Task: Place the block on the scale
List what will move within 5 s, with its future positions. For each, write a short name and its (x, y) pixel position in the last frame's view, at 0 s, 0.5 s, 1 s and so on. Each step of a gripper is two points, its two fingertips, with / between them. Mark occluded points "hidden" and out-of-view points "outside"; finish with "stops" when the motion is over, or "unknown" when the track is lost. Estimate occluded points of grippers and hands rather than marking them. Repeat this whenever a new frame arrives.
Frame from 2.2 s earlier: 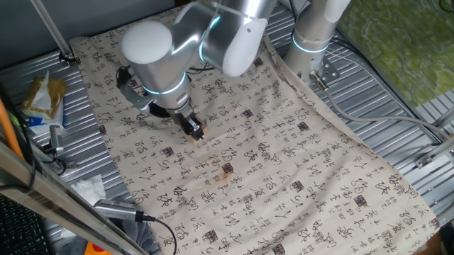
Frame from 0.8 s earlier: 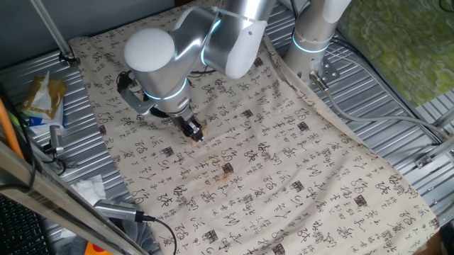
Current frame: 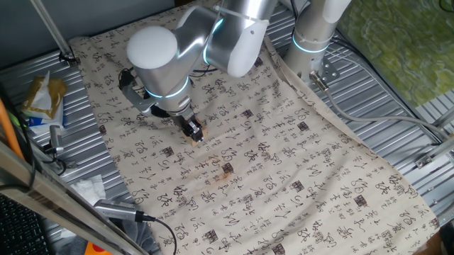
wooden block: (196, 134) (196, 134) (187, 127) (178, 120) (168, 113) (166, 104) (164, 97) stops
gripper: (195, 139)/(184, 128) (196, 139)/(184, 128) (195, 138)/(184, 127) (182, 128)/(171, 117) (168, 115)/(156, 106) (167, 105)/(154, 96) (167, 101)/(154, 94) (167, 100)/(154, 92) (166, 101)/(154, 93) (166, 101)/(153, 94) (167, 101)/(150, 92)

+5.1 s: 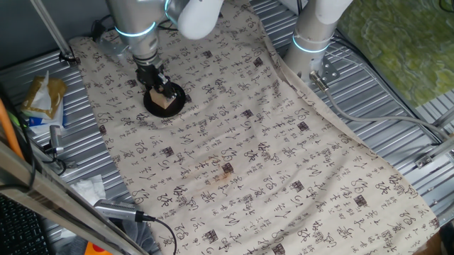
gripper: (168, 100)/(148, 89) (163, 100)/(140, 88) (152, 107)/(137, 96) (148, 116)/(144, 113) (147, 126)/(147, 126) stops

